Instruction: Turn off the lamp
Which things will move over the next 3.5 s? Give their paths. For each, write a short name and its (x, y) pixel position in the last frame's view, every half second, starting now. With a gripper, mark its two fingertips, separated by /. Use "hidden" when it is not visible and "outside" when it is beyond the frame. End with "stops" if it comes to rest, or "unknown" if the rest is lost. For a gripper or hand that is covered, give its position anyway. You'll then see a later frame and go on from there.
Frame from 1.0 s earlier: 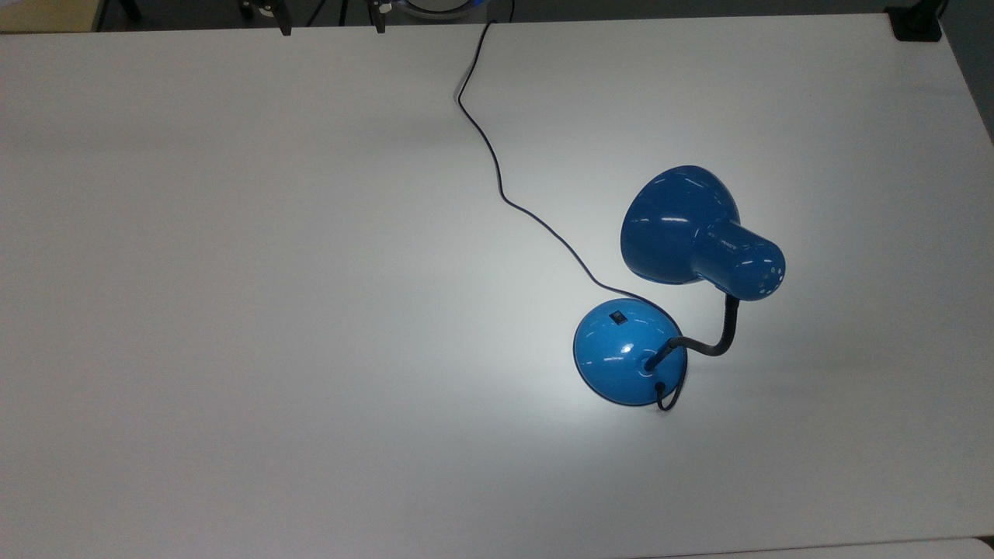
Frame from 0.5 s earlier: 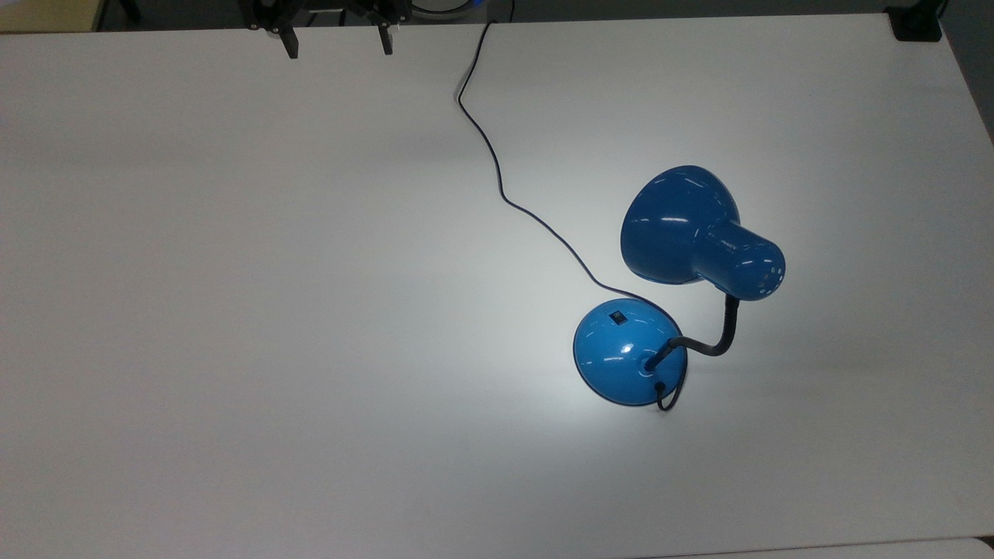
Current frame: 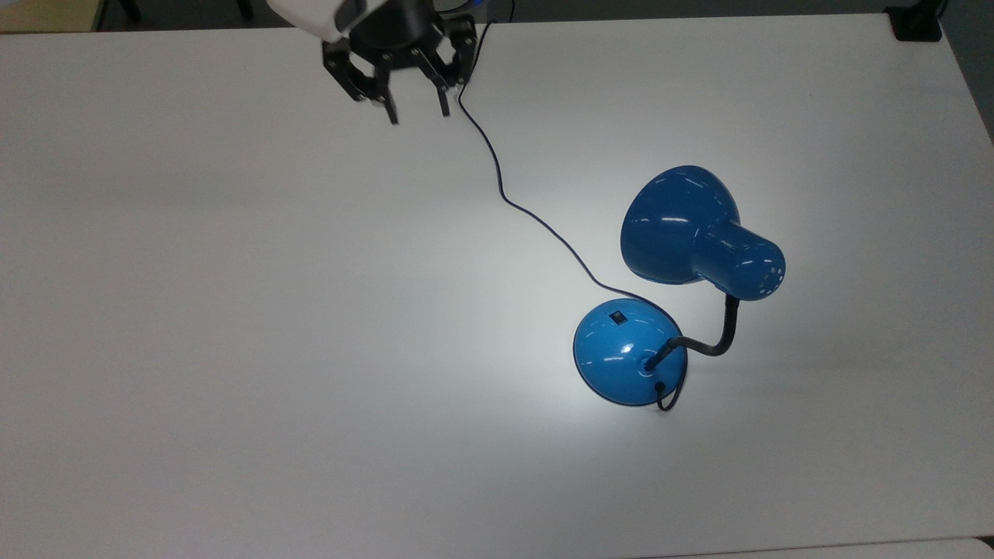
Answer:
gripper: (387, 113)/(440, 105) (521, 234)/(522, 234) (588, 273)/(588, 273) (600, 321)/(600, 321) (608, 324)/(609, 323) (620, 322)/(620, 321) (625, 318)/(626, 318) (613, 304)/(613, 303)

